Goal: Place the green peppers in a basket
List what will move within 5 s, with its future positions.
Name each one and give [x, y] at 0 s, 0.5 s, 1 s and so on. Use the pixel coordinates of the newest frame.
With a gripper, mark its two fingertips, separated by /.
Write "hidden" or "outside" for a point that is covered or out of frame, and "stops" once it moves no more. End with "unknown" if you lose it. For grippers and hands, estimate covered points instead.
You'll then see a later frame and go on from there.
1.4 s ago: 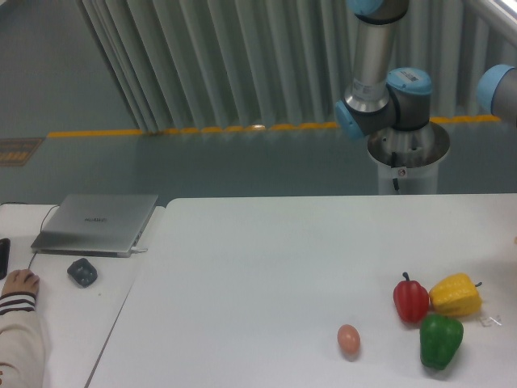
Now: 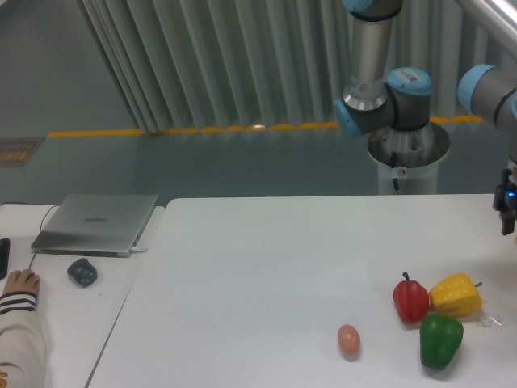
green bell pepper: [441, 342] [441, 342] [441, 342] [441, 342] [441, 342] [441, 342] [441, 342] [443, 343] [445, 336] [470, 312] [515, 292]
gripper: outside/[511, 234] [506, 277]/[463, 253] [476, 289]/[429, 271] [462, 306]/[412, 295] [466, 320]/[416, 309] [467, 326]/[417, 315] [468, 336]/[418, 324] [469, 340]/[427, 330] [457, 336]/[437, 332] [483, 306]/[461, 302] outside

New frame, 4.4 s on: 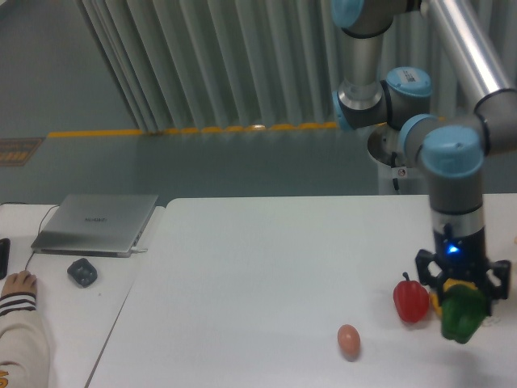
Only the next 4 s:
green bell pepper: [464, 314] [515, 292] hidden hidden hidden hidden hidden hidden hidden
gripper: [475, 310]/[454, 306] outside outside outside outside outside outside outside outside

